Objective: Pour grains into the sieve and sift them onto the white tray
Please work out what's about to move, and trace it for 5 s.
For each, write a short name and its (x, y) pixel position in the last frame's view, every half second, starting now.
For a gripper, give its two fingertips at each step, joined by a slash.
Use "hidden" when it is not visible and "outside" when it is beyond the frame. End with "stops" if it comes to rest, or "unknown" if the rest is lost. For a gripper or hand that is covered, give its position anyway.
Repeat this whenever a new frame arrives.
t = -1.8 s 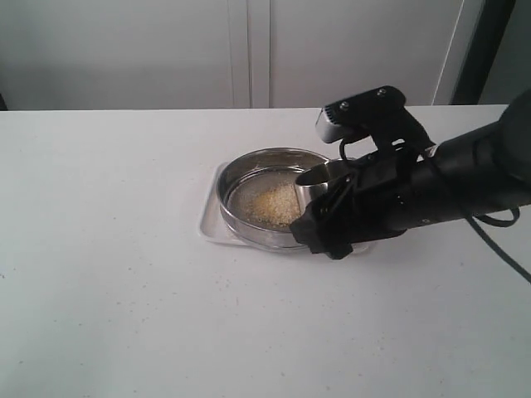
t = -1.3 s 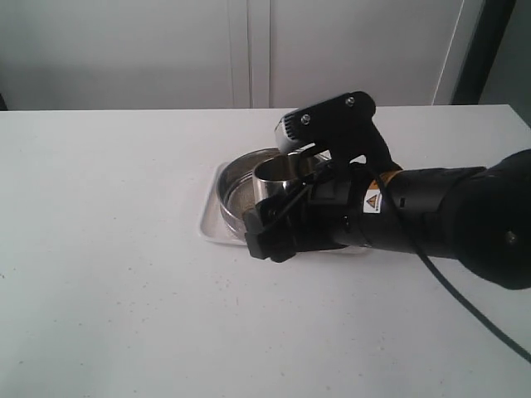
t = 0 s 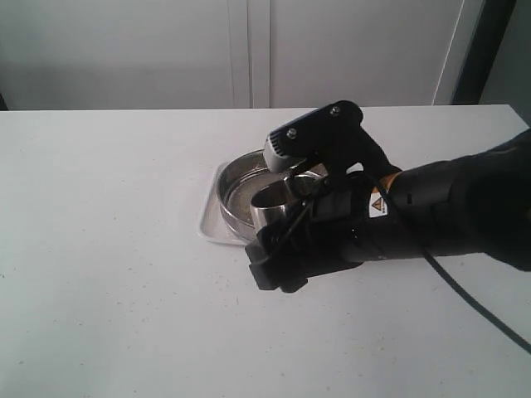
steel cup: (290, 219) (287, 211) (267, 234) (248, 257) (227, 254) (206, 248) (187, 249) (185, 252) (195, 256) (199, 257) (199, 257)
robot's right gripper: (251, 253)/(306, 220) (252, 247)/(308, 213) (229, 238)/(285, 203) (191, 281)/(241, 239) (195, 286)/(244, 242) (168, 266)/(214, 227) (155, 268)/(198, 230) (154, 272)/(196, 235) (159, 279)/(200, 242) (164, 271)/(208, 238) (159, 277)/(214, 236)

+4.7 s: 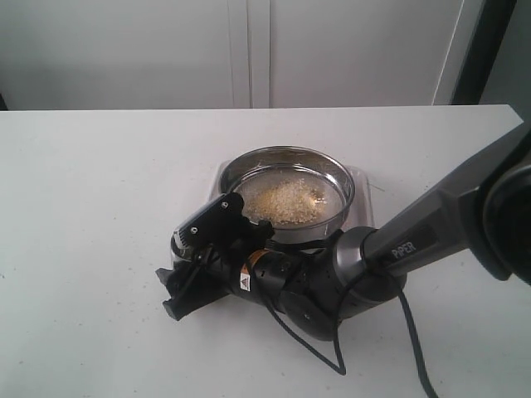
robot's right gripper: (162, 274)/(211, 237) (158, 268)/(214, 227) (145, 225)/(208, 187) (163, 184)/(201, 164) (225, 193)/(225, 193) (345, 206)/(345, 206) (480, 207)/(480, 207) (524, 213)/(524, 213) outside stops

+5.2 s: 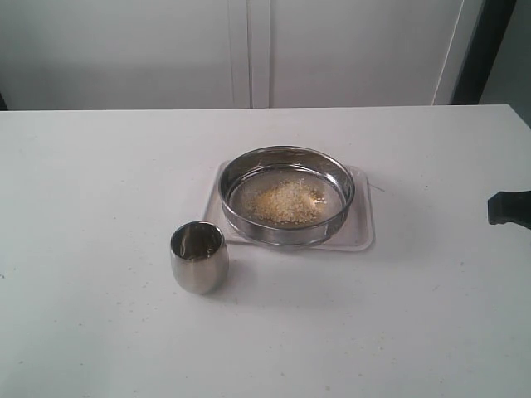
robot's left gripper: outside outside outside outside outside outside outside outside outside outside (65, 138)/(69, 138)

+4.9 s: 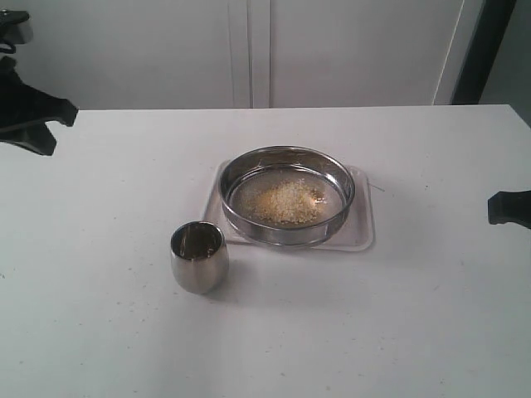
round metal sieve: (286, 197) (286, 197) (286, 197) (286, 197) (286, 197) (284, 197) (276, 197) (273, 191) (279, 163) (283, 160) (290, 144)
yellow and white grains: (287, 202) (287, 202) (287, 202) (287, 202) (287, 202) (285, 202) (280, 202) (276, 201) (281, 187) (282, 186) (285, 182)
robot's left gripper: (46, 143)/(50, 143) (124, 130)/(127, 130) (179, 127)/(181, 127) (207, 148)/(210, 147) (212, 174)/(235, 168) (216, 185)/(236, 180) (215, 192)/(234, 187) (218, 189)/(230, 186) (222, 161)/(234, 157) (239, 162)/(250, 158) (237, 151)/(247, 145)

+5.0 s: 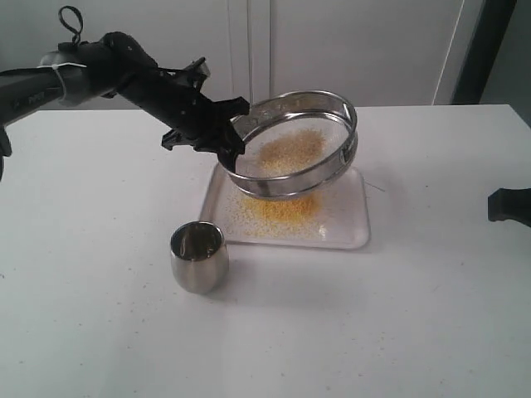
round metal sieve: (290, 144) (294, 161) (282, 171) (284, 173) (263, 179) (262, 153) (279, 152) (284, 147) (271, 137) (287, 156) (280, 148)
yellow and white grains: (285, 182) (287, 186) (281, 190) (279, 188) (269, 192) (271, 185) (280, 182) (283, 179) (276, 175) (281, 181) (277, 179)
robot's left gripper: (237, 151)/(247, 145) (240, 170)/(251, 165) (237, 160)/(247, 156) (222, 153)/(234, 150) (209, 162)/(222, 159) (211, 141)/(224, 138) (234, 151)/(247, 147) (219, 160)/(232, 157) (216, 139)/(229, 135) (230, 144)/(242, 139) (237, 156)/(249, 152)

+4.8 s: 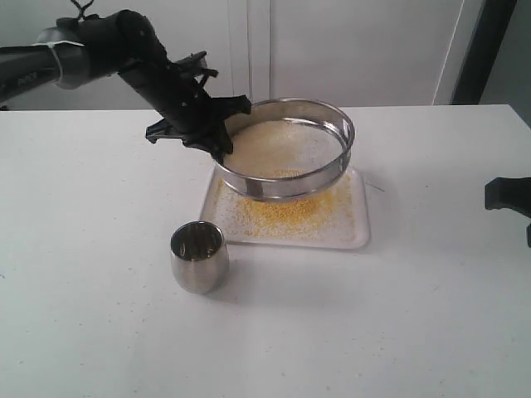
round metal sieve: (284, 149) (275, 147) (266, 143) (270, 145) (283, 161) (285, 179) (295, 183) (292, 168) (288, 153) (287, 148) (290, 159)
yellow and white grains: (278, 179) (275, 178) (272, 176) (272, 176) (277, 182) (281, 189) (287, 191) (285, 185) (283, 180) stops
robot's left gripper: (229, 153)/(241, 148) (215, 136)/(227, 133) (221, 151)/(234, 147) (215, 143)/(229, 139) (217, 145)/(229, 140) (214, 155)/(227, 152) (221, 155)/(234, 152) (221, 147)/(234, 144) (233, 144)/(247, 144) (225, 124)/(239, 124) (230, 150)/(244, 148)

